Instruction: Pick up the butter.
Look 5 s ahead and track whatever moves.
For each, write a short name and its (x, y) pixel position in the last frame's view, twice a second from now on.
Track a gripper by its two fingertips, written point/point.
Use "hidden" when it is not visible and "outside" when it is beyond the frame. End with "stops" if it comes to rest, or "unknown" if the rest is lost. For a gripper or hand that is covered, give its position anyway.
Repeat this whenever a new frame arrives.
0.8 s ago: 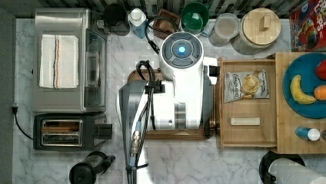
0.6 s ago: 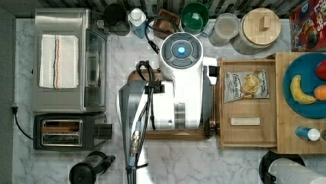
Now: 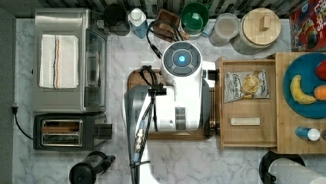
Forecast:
gripper: (182, 85)/(179, 82) (194, 101)/(190, 98) (222, 104)/(219, 101) (248, 114)/(245, 109) (261, 119)/(252, 102) (264, 126)/(257, 104) (269, 128)/(264, 106) (261, 128)/(258, 107) (251, 135)/(250, 115) (248, 131)/(247, 120) (249, 127)/(248, 123)

